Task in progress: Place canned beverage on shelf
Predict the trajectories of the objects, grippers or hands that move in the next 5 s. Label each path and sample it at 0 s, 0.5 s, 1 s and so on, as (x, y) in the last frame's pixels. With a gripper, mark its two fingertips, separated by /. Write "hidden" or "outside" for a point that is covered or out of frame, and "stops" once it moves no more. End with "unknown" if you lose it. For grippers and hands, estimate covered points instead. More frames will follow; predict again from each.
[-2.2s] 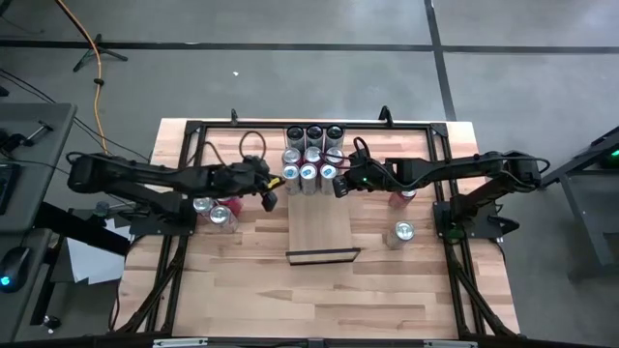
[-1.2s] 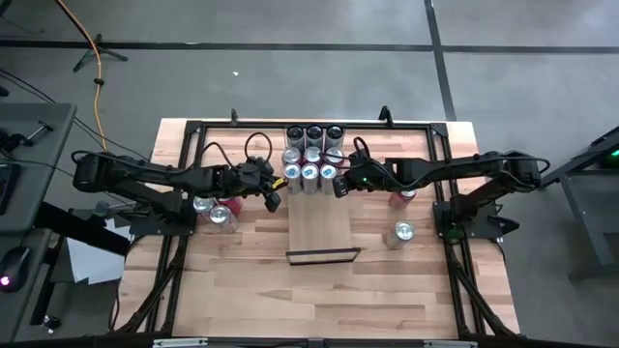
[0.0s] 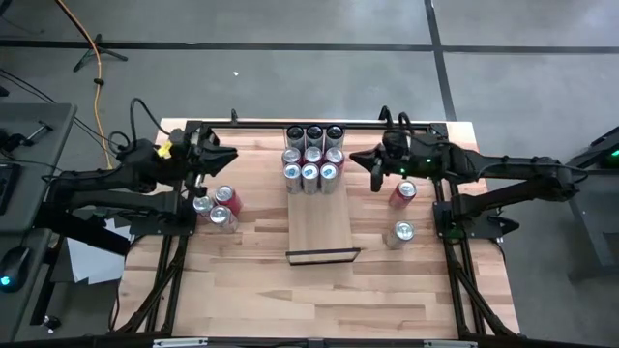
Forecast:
red soda can: (402, 194) (402, 194) (402, 194) (402, 194) (402, 194) (402, 194) (402, 194) (402, 194) (401, 192) (386, 189) (342, 208)
robot's left gripper: (239, 150)/(239, 150) (247, 153)/(247, 153) stops
robot's right gripper: (350, 155)/(350, 155) (349, 154)/(349, 154) (349, 154)/(349, 154) (349, 154)/(349, 154) (347, 157)/(351, 148) (348, 171)/(357, 154) (388, 176)/(411, 168) (396, 195)/(419, 188) (393, 196)/(415, 192) (377, 193)/(389, 182) (345, 213)/(342, 193)

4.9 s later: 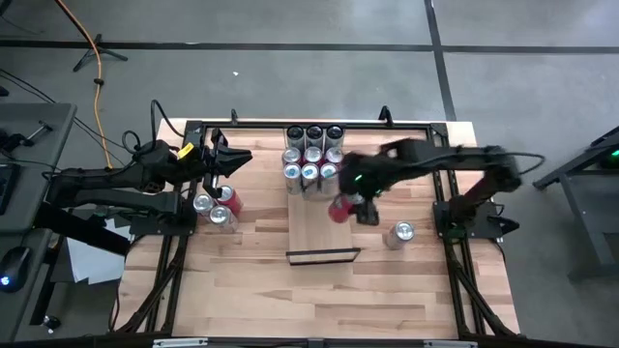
red soda can: (345, 207) (329, 211) (322, 214) (322, 214) (322, 214) (322, 214) (322, 214) (320, 213) (317, 212) (311, 209) (304, 204)
robot's right gripper: (350, 210)/(349, 191) (332, 219)/(328, 200) (325, 222)/(322, 200) (325, 222)/(322, 199) (334, 219)/(329, 196) (353, 211)/(352, 187) (352, 212)/(360, 200) (343, 217)/(343, 217) (331, 216)/(331, 216) (319, 216)/(319, 216) (314, 207)/(314, 207)

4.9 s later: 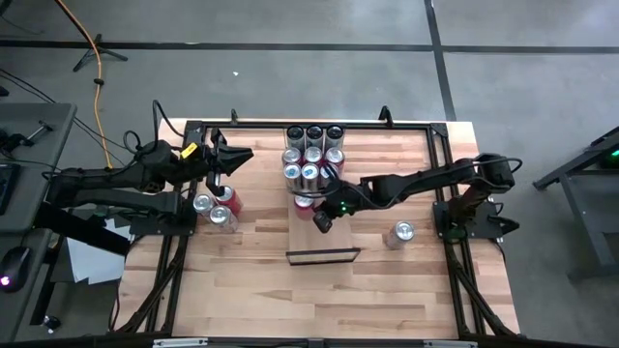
robot's left gripper: (252, 150)/(252, 151) (252, 150)/(252, 151) (252, 148)/(252, 148) (252, 148)/(252, 148) (252, 148)/(252, 148) (253, 150)/(253, 150) (254, 151)/(254, 152) (255, 152)/(255, 152) (255, 152)/(255, 152) (255, 150)/(256, 153) (247, 157)/(255, 169)
robot's right gripper: (314, 210)/(314, 210) (311, 200)/(311, 200) (308, 211)/(308, 211) (302, 205)/(302, 205) (314, 210)/(314, 210) (352, 180)/(352, 180) (358, 164)/(358, 164) stops

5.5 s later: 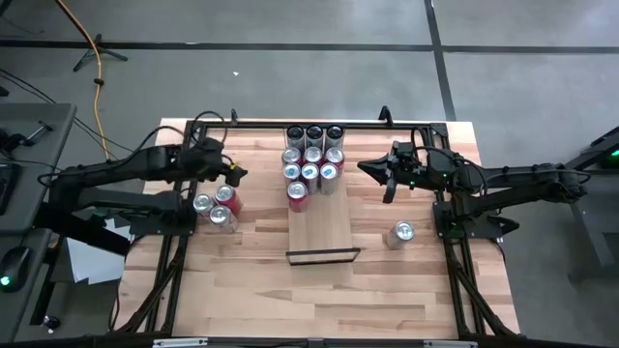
red soda can: (228, 200) (228, 200) (228, 200) (228, 200) (245, 179) (262, 199) (291, 201) hidden hidden hidden hidden
robot's left gripper: (228, 165)/(244, 170) (219, 184)/(236, 189) (213, 191)/(231, 197) (216, 191)/(228, 197) (232, 170)/(242, 177) (248, 194)/(254, 206) (287, 191)/(290, 206) (304, 205)/(299, 220) (314, 217)/(304, 228) (316, 221)/(304, 231) (321, 221)/(311, 233)

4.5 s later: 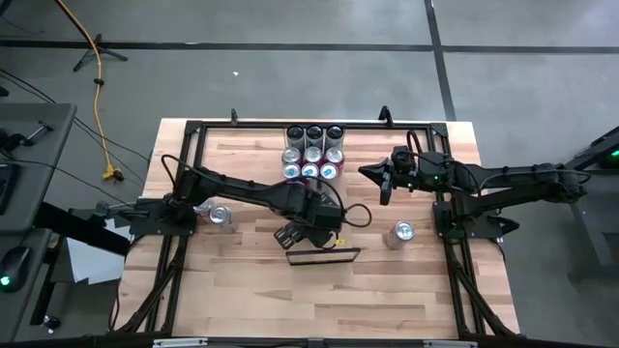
robot's left gripper: (316, 221)/(304, 231) (321, 221)/(311, 233) (322, 221)/(310, 233) (323, 219)/(307, 236) (320, 205)/(304, 226) (302, 171)/(298, 200) (280, 157)/(286, 185) (280, 193)/(285, 208) (284, 194)/(291, 206) (281, 190)/(288, 203) (282, 213)/(282, 214)
robot's right gripper: (359, 169)/(359, 169) (359, 169)/(359, 169) (359, 169)/(359, 169) (359, 169)/(359, 169) (359, 169)/(359, 169) (359, 169)/(359, 169) (359, 168)/(359, 168) (358, 169)/(358, 169) (358, 168)/(358, 168) (356, 178)/(356, 178) (354, 184)/(354, 184)

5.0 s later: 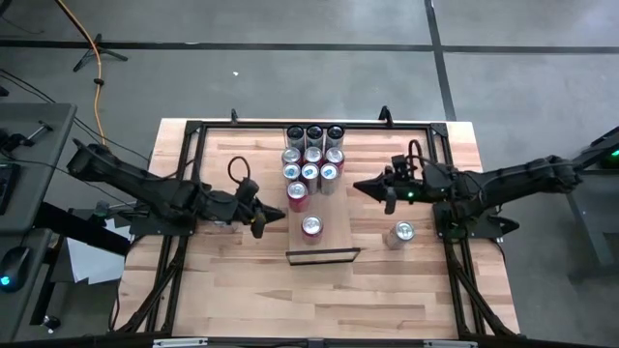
red soda can: (312, 230) (312, 230) (312, 230) (315, 226) (318, 222) (318, 220) (318, 220) (318, 220) (316, 218) (316, 211) (315, 206)
robot's left gripper: (282, 213)/(282, 214) (288, 228)/(288, 228) (300, 239)/(300, 239) (302, 233)/(302, 233) (304, 223)/(304, 223) (284, 196)/(284, 196) stops
robot's right gripper: (354, 184)/(354, 184) (344, 206)/(344, 206) (344, 207)/(344, 207) (344, 206)/(344, 206) (343, 207)/(343, 207) (337, 227)/(337, 227) (340, 232)/(340, 232) (326, 239)/(326, 239) (317, 231)/(317, 231) (318, 219)/(318, 219) (326, 212)/(326, 212)

